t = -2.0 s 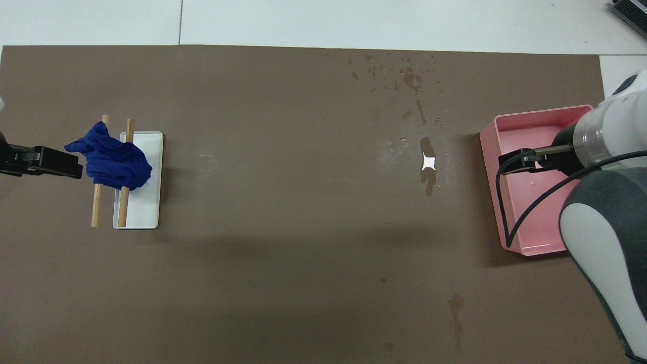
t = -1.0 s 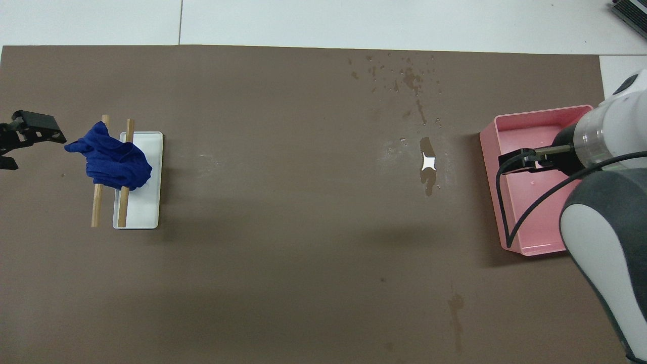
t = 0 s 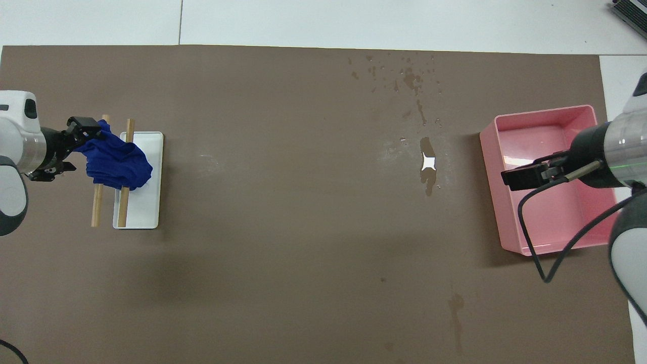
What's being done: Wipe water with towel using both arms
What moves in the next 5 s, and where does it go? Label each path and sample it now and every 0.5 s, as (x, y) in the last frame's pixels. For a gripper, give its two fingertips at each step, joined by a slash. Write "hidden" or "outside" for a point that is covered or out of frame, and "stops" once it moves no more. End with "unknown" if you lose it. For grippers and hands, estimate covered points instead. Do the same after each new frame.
blue towel: (113, 159) (114, 159) (116, 160) (117, 158) (117, 137) (204, 120) (276, 124) (325, 143) (341, 163) stops
robot's left gripper: (97, 136)/(70, 165) (100, 130)/(76, 161) (103, 133)/(88, 152) (94, 138)/(89, 145) (93, 111)/(92, 118) (168, 88)/(169, 97) (260, 102)/(263, 111) (321, 125)/(323, 134) (334, 140)/(337, 149) (337, 157)/(339, 166) (339, 158)/(341, 167)
robot's right gripper: (554, 160)/(506, 178) (525, 182)/(478, 176) (521, 189)/(475, 182) (521, 192)/(475, 191) (520, 193)/(475, 192) (496, 198)/(453, 183) (410, 197)/(393, 150) (341, 189)/(350, 136) (337, 188)/(345, 137) (331, 170)/(333, 153) (332, 169)/(332, 158)

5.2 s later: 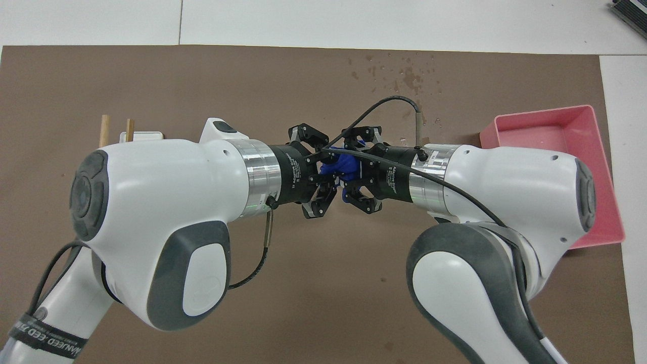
blue towel: (342, 167) (353, 178) (386, 206) (414, 216) (419, 207) (425, 199) (425, 191) (423, 181) (422, 171) stops
robot's left gripper: (340, 160)/(342, 169) (320, 122)/(326, 173) (222, 91)/(206, 138) (161, 142)/(111, 151) (102, 160)/(46, 156) (112, 165)/(58, 161) stops
robot's right gripper: (333, 171)/(333, 160) (327, 184)/(326, 173) (377, 221)/(370, 215) (459, 222)/(449, 223) (442, 206)/(433, 207) (452, 188)/(444, 190) (442, 171)/(435, 172) (436, 153)/(430, 154) (433, 144)/(427, 145) (432, 131)/(426, 132) (429, 141)/(425, 142)

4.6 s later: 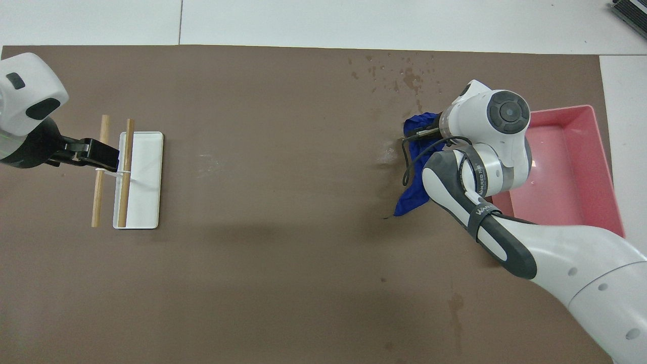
blue towel: (422, 164) (419, 169) (418, 184) (417, 197) (406, 191) (415, 177) (426, 160) (425, 147) (413, 152) (389, 156) (381, 155)
robot's right gripper: (431, 131)/(425, 132) (430, 146)/(427, 146) (431, 172)/(428, 173) (419, 189)/(417, 189) (394, 185)/(391, 184) (410, 166)/(408, 166) (431, 138)/(429, 138) (420, 125)/(418, 125) (400, 137)/(398, 137) (368, 149)/(366, 148) (355, 146)/(353, 144)

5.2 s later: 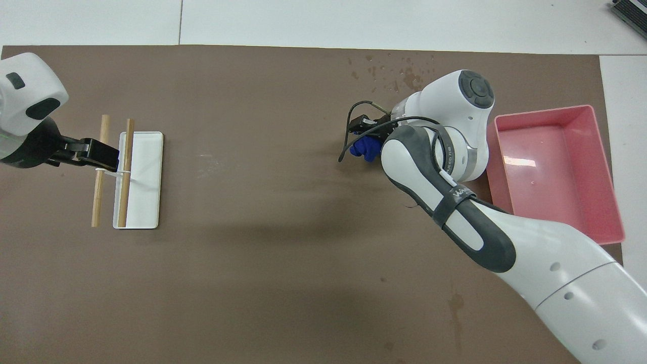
blue towel: (382, 154) (418, 165) (517, 167) (603, 159) (572, 156) (576, 174) (565, 179) (542, 185) stops
robot's right gripper: (367, 145)/(365, 144) (417, 155)/(414, 155) (543, 171)/(539, 172) (628, 159)/(624, 160) (594, 158)/(591, 159) (605, 178)/(603, 179) (613, 172)/(588, 183) (625, 161)/(579, 178) outside/(599, 168) outside/(612, 172) (627, 149)/(572, 161)

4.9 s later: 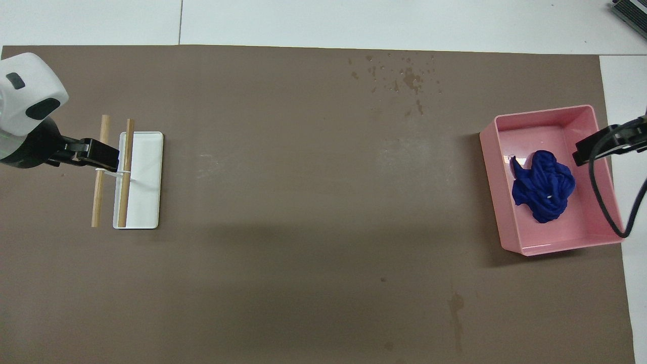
robot's right gripper: (634, 147)/(578, 159) (599, 147)/(546, 158) (579, 155)/(529, 165) (577, 161)/(525, 163) (593, 154)/(541, 156) (599, 154)/(547, 155) (592, 154)/(541, 155) (592, 154)/(541, 155) (590, 151)/(539, 151) (583, 148)/(533, 150) (585, 147)/(534, 148)

